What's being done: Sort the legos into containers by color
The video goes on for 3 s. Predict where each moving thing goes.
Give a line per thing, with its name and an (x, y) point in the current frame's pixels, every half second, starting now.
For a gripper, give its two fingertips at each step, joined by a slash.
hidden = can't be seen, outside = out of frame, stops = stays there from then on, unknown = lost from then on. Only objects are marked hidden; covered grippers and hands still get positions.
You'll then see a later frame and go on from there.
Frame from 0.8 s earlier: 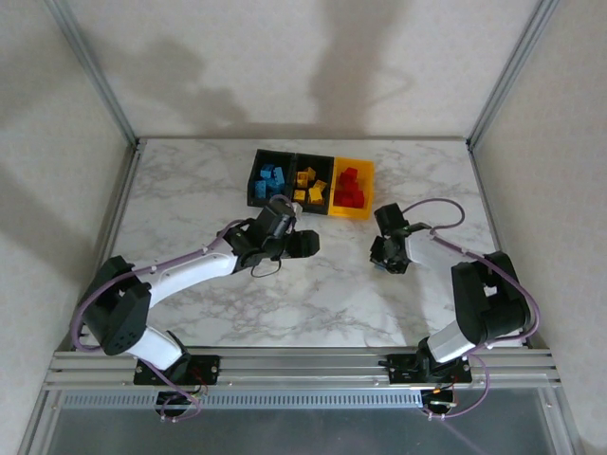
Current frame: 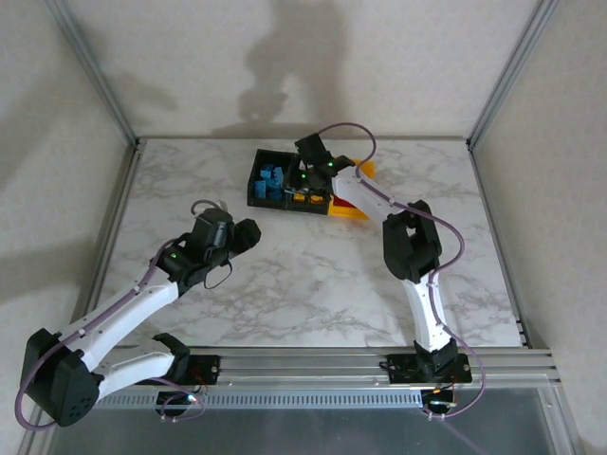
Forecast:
blue lego brick: (289, 189) (269, 186) (268, 193) stops
robot's left gripper: (234, 238)/(253, 228) (231, 241)/(250, 231) (223, 242)/(252, 226) (203, 208)/(235, 193) (158, 229)/(189, 212) stops
robot's right gripper: (287, 186)/(294, 187) (267, 175)/(279, 179) (286, 186)/(307, 190) (363, 190)/(395, 199) (426, 215)/(458, 228) (415, 222)/(448, 231) (415, 217)/(448, 224)

